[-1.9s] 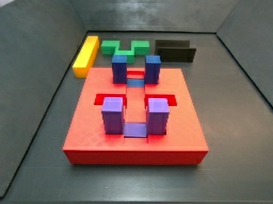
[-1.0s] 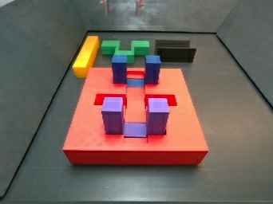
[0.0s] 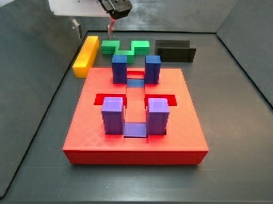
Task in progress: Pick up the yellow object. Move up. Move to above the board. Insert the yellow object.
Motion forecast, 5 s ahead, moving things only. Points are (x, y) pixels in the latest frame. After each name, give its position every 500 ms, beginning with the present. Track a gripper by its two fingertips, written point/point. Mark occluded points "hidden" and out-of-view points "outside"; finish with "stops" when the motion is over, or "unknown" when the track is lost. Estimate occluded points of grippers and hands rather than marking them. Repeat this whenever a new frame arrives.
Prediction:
gripper: (108, 38)/(81, 38) (106, 42)/(79, 40) (102, 46)/(76, 45) (100, 48)/(74, 47) (100, 51)/(74, 50) (100, 53)/(74, 52) (101, 54)/(75, 52) (100, 55)/(75, 53) (94, 55)/(82, 55) stops

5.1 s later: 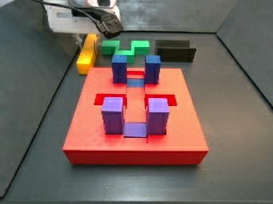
yellow bar: (88, 53) (80, 32) (73, 10) (67, 0) hidden hidden hidden hidden hidden (124, 23) (130, 41)
gripper: (95, 52)/(83, 52) (93, 46)/(81, 46) (87, 11)/(73, 10) outside outside outside outside outside outside (142, 22)/(118, 23) (146, 39)/(123, 40)

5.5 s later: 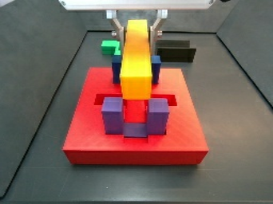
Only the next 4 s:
yellow bar: (136, 59) (134, 60) (138, 70) (137, 75) (131, 75) (138, 86) (137, 97) (136, 103) (136, 105)
gripper: (147, 51)/(125, 52) (146, 52)/(123, 53) (148, 63)/(127, 63) (148, 69)/(127, 69) (142, 69)/(122, 68) (148, 78)/(128, 78) (147, 89)/(128, 88) (145, 96)/(127, 96) (145, 99)/(126, 98)

